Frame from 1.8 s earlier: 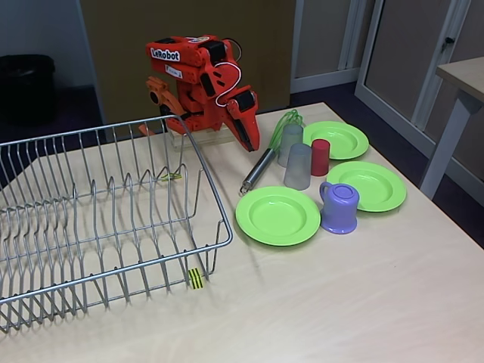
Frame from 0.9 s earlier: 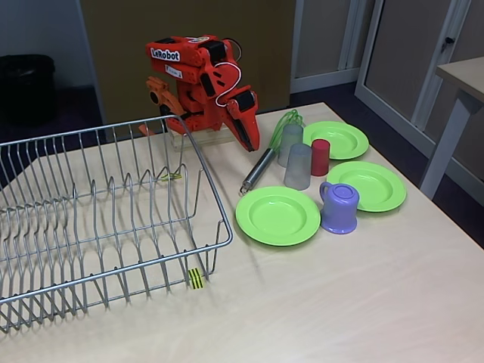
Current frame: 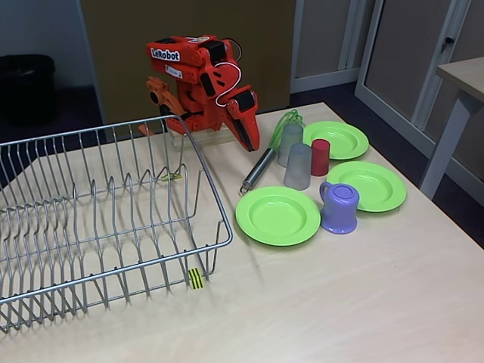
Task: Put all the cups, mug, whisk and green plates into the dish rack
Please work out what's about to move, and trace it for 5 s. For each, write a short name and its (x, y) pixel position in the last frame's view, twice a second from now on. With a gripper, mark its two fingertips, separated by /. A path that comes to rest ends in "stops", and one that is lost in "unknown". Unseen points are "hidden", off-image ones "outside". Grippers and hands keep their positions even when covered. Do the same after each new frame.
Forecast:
purple mug: (340, 207) (340, 207) (340, 207) (340, 207) (340, 207) (340, 207) (340, 207) (340, 207) (340, 207) (339, 204) (335, 189)
gripper: (249, 153)/(249, 153) (249, 153)/(249, 153) (249, 153)/(249, 153) (249, 153)/(249, 153) (270, 140)/(270, 140) (289, 109)/(290, 109) (334, 143)/(351, 151) (340, 174)/(344, 198) (351, 190)/(350, 215) (349, 194)/(350, 209) (346, 175)/(351, 189)

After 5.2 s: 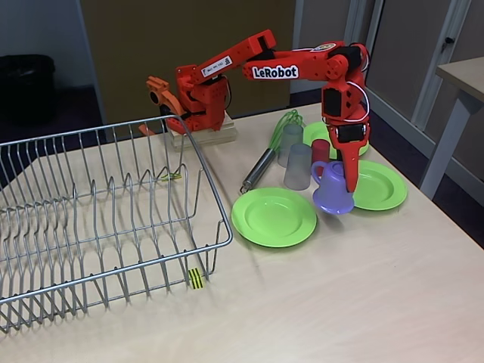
purple mug: (334, 188) (293, 176) (150, 160) (111, 208) (73, 257) (86, 264) stops
gripper: (346, 174)/(351, 188) (303, 162)/(310, 172) (159, 155)/(156, 163) (98, 235)/(92, 250) (85, 243)/(78, 263) (87, 235)/(79, 263) (135, 192)/(139, 213) (276, 145)/(287, 159) (313, 121)/(313, 137) (325, 128)/(314, 147) (316, 146)/(303, 165)

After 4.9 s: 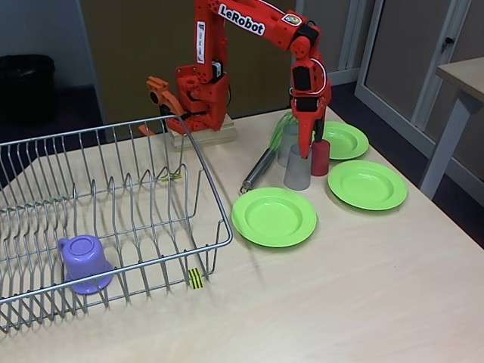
translucent grey cup: (298, 167) (296, 168) (296, 168) (295, 167) (290, 167) (281, 149) (224, 142) (163, 190) (134, 233) (123, 242) (121, 246)
gripper: (320, 142)/(308, 161) (311, 151)/(299, 170) (308, 154)/(299, 169) (305, 158)/(299, 168) (301, 158)/(298, 166) (301, 140)/(300, 148) (241, 125)/(244, 130) (153, 186)/(153, 196) (151, 214)/(150, 227) (129, 225)/(127, 238) (127, 225)/(125, 247)

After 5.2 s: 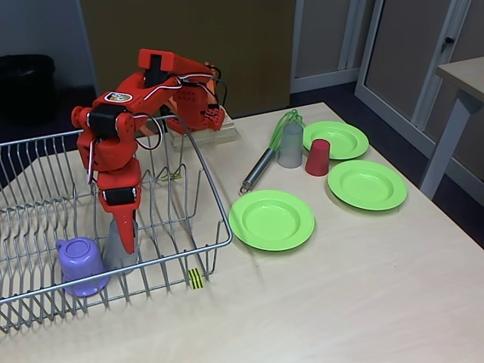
translucent grey cup: (290, 146) (290, 146) (290, 146) (290, 146) (290, 146) (290, 146) (290, 146) (287, 143) (271, 131) (224, 129) (169, 197)
gripper: (127, 225)/(125, 249) (134, 220)/(133, 247) (155, 202)/(158, 230) (245, 139)/(248, 156) (299, 118)/(292, 133) (308, 118)/(298, 135) (304, 128)/(294, 145) (298, 134)/(293, 142) (281, 119)/(278, 127) (228, 118)/(228, 123) (172, 187)/(172, 198)

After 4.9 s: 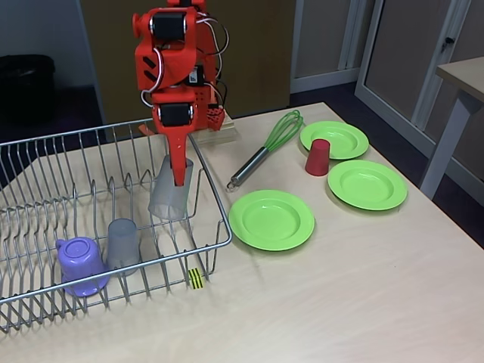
translucent grey cup: (171, 189) (163, 231) (160, 255) stops
gripper: (176, 175)/(176, 184) (168, 217)/(168, 230) (163, 235)/(163, 249) (159, 234)/(160, 261) (159, 225)/(160, 250) (201, 185)/(210, 203) (285, 148)/(294, 162) (324, 131)/(322, 146) (334, 134)/(329, 150) (323, 144)/(317, 159) (324, 148)/(321, 157)

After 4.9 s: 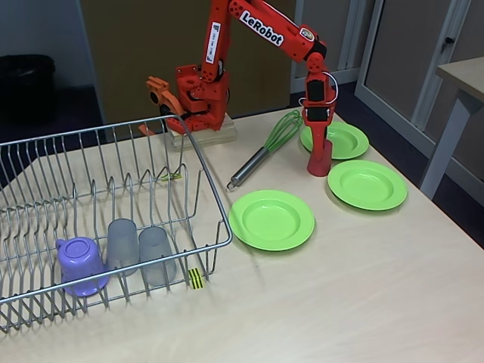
red cup: (320, 158) (318, 156) (293, 141) (234, 141) (194, 186) (174, 218) (176, 232) (178, 236) stops
gripper: (323, 147)/(321, 158) (322, 149)/(320, 157) (300, 130)/(301, 136) (219, 129)/(220, 133) (174, 179)/(173, 189) (168, 209)/(167, 221) (172, 214)/(172, 231) (172, 216)/(172, 240) (172, 207)/(172, 232) (189, 167)/(196, 180) (237, 140)/(245, 150)

